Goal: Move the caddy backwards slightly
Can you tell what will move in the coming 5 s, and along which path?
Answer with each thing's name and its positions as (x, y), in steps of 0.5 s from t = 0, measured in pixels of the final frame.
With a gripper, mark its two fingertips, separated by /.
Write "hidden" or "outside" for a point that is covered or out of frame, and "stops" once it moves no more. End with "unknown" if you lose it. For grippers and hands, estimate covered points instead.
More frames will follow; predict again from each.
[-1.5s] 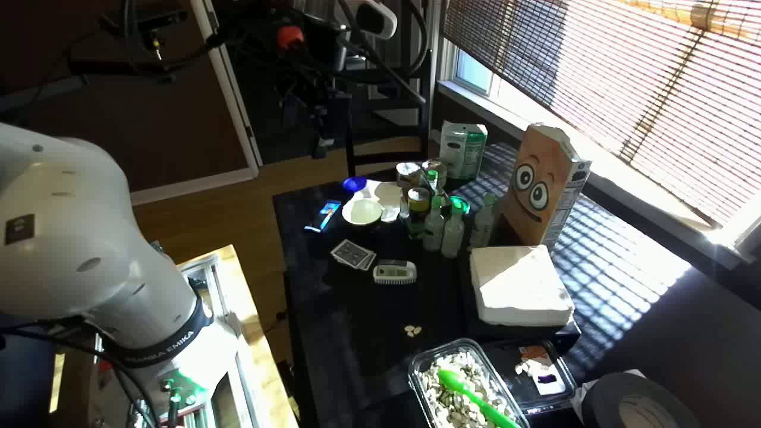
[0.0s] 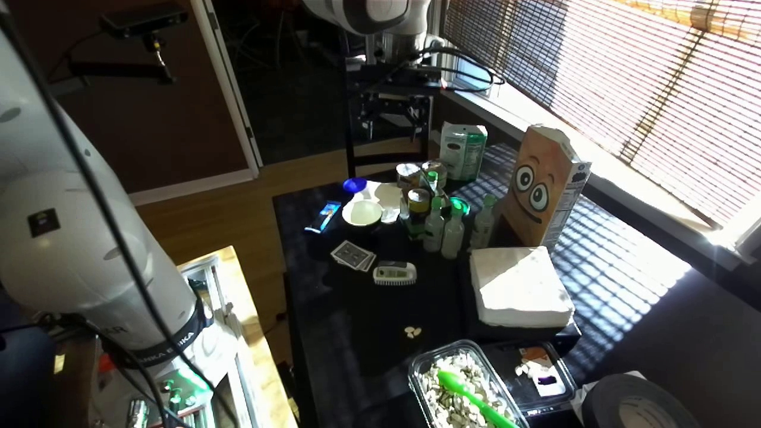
dark green condiment caddy: (422, 213) (422, 213) (422, 213) (422, 213) (422, 213) (422, 212) (416, 211) (419, 208) (436, 188) (435, 189) (457, 177)
gripper: (412, 141)/(373, 138) (421, 150)/(384, 147) (432, 184)/(399, 180) (433, 176)/(402, 172) (429, 186)/(397, 181) (427, 188)/(408, 187) (422, 186)/(421, 186) (423, 185)/(422, 185) (438, 161)/(437, 161) (437, 168)/(436, 168) (458, 149)/(457, 149)

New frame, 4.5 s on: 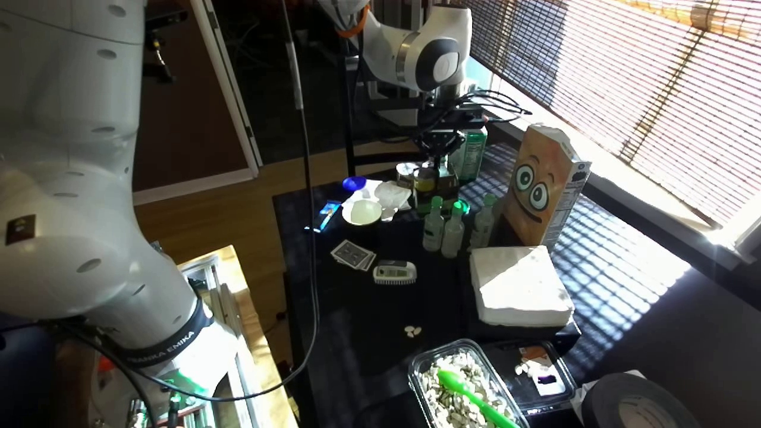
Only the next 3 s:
dark green condiment caddy: (435, 189) (459, 176) (470, 175) (476, 171) (478, 180) (478, 186) (479, 187)
gripper: (437, 167)/(436, 167) (459, 149)/(458, 149) (470, 149)/(470, 149) (478, 146)/(477, 146) (485, 153)/(484, 153) (481, 157)/(477, 158) (479, 125)/(460, 131)

